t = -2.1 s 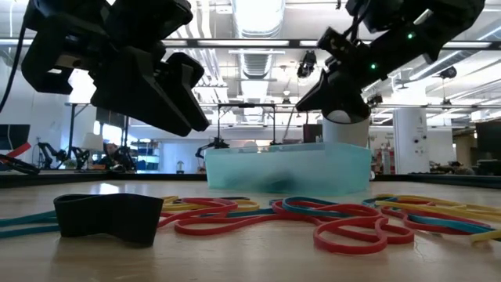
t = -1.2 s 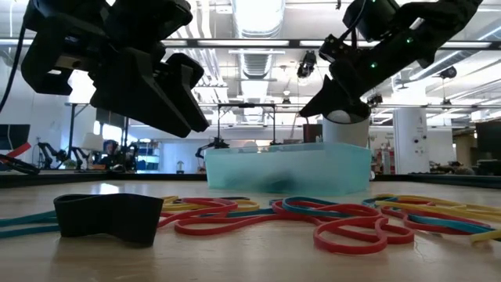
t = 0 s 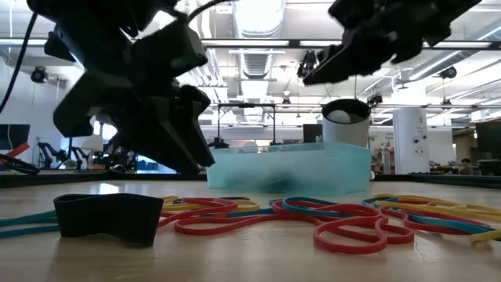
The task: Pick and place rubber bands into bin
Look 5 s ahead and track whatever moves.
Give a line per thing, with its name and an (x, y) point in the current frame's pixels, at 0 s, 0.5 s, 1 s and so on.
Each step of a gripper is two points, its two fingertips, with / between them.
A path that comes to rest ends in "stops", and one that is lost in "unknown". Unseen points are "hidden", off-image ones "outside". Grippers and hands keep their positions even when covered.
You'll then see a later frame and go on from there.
robot's left gripper: (209, 167)/(196, 174) (212, 176)/(194, 181) (206, 199)/(185, 204) (197, 203)/(175, 206) (188, 205)/(181, 205) (191, 191)/(191, 191) (185, 198)/(183, 198) (187, 199)/(183, 199) (194, 199)/(180, 202) (195, 205)/(182, 208) (189, 206)/(189, 206)
robot's right gripper: (314, 77)/(305, 82) (353, 11)/(333, 21) (355, 16)/(335, 25) (357, 18)/(336, 28) (357, 18)/(336, 28) (357, 20)/(337, 29) stops

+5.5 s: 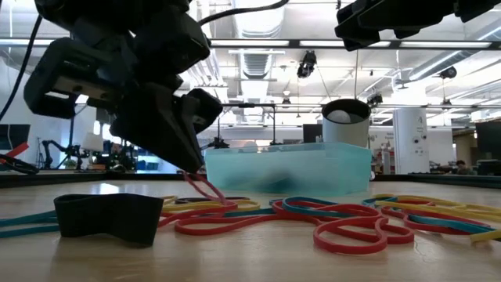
robot's left gripper: (196, 171)/(196, 171) (224, 143)/(224, 143) (191, 169)/(191, 169) (197, 172)/(188, 174) (202, 191)/(193, 193) (197, 203)/(188, 205) (194, 202)/(194, 202) (217, 152)/(217, 152) (188, 166)/(188, 166) (198, 175)/(190, 177) (206, 175)/(197, 177)

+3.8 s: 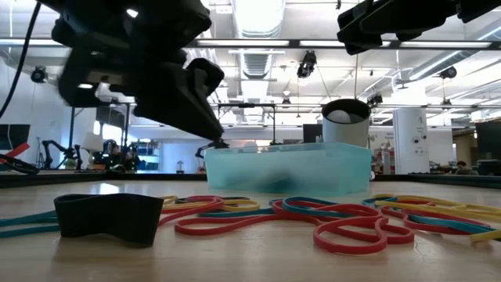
red rubber band: (188, 208) (188, 208) (188, 208) (188, 208) (188, 208) (189, 209) (189, 208) (190, 186) (216, 142) (242, 97) (254, 92)
robot's left gripper: (217, 138)/(217, 138) (194, 171)/(191, 171) (202, 176)/(193, 178) (205, 197)/(196, 201) (206, 198)/(198, 201) (211, 221)/(206, 222) (206, 200)/(206, 200) (218, 144)/(218, 144) (243, 77)/(243, 77) (251, 34)/(251, 34) (262, 62)/(262, 62)
robot's right gripper: (361, 28)/(340, 38) (361, 28)/(340, 38) (361, 28)/(340, 38) (361, 28)/(340, 38) (361, 28)/(341, 38) (361, 29)/(341, 39) (362, 30)/(341, 40) (363, 31)/(342, 41) (363, 33)/(343, 42) (364, 35)/(344, 45) (368, 41)/(347, 51)

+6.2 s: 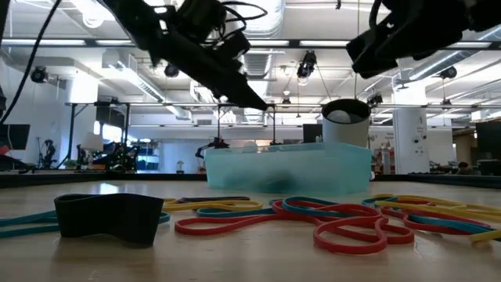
yellow rubber band: (457, 217) (457, 217) (457, 217) (457, 217) (457, 217) (457, 217) (457, 217) (457, 217) (459, 204) (468, 141) (406, 68)
blue rubber band: (446, 222) (446, 222) (446, 222) (446, 222) (446, 222) (446, 222) (446, 222) (445, 221) (446, 220) (449, 220) (411, 175)
red rubber band: (431, 219) (431, 219) (431, 219) (431, 219) (431, 219) (431, 219) (431, 219) (431, 219) (427, 218) (423, 218) (419, 213)
robot's left gripper: (262, 107)/(265, 108) (222, 83)/(214, 80) (193, 79)/(176, 75) (192, 83)/(176, 79) (192, 85)/(176, 81) (191, 86)/(175, 82) (189, 89)/(173, 86) stops
robot's right gripper: (377, 59)/(356, 69) (392, 96)/(370, 106) (406, 177)/(376, 180) (398, 186)/(369, 188) (401, 183)/(379, 186) (396, 179)/(376, 181) (392, 204)/(369, 203) (387, 208)/(380, 208) (387, 193)/(387, 193) (416, 103)/(416, 103) outside

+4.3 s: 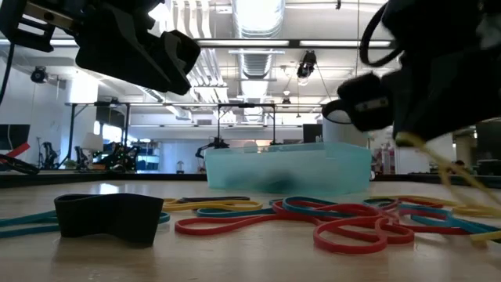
yellow rubber band: (461, 189) (439, 93) (381, 55) (363, 45) (350, 28) (298, 82) (273, 129) (272, 141) hidden hidden hidden
blue rubber band: (449, 220) (430, 198) (396, 176) (388, 199) (386, 211) stops
robot's left gripper: (187, 92)/(171, 89) (188, 91)/(172, 88) (187, 93)/(170, 90) (187, 94)/(171, 91) (190, 91)/(174, 87) (190, 90)/(174, 87) (190, 91)/(174, 88) (189, 93)/(173, 90) (185, 99)/(168, 97) (189, 158)/(178, 162) (199, 164)/(187, 167)
robot's right gripper: (401, 143)/(401, 143) (389, 22)/(388, 22) outside (365, 1)/(365, 1) outside (292, 45)/(292, 45) (265, 100)/(265, 100) (272, 118)/(272, 117) (289, 128)/(287, 126) (347, 22)/(329, 31) outside

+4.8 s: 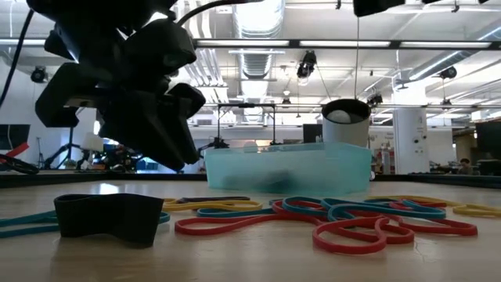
thin black rubber band: (214, 200) (214, 200) (214, 200) (213, 200) (215, 194) (213, 178) (223, 146) (240, 104) (249, 103) (252, 128) hidden
robot's left gripper: (194, 163)/(182, 167) (203, 184)/(192, 188) (206, 207)/(193, 211) (181, 218)/(179, 218) (196, 185)/(196, 185) (209, 147)/(209, 147) (217, 115)/(217, 115) (243, 63)/(243, 63) (264, 63)/(264, 63) (258, 103)/(258, 103) (258, 100)/(261, 103)

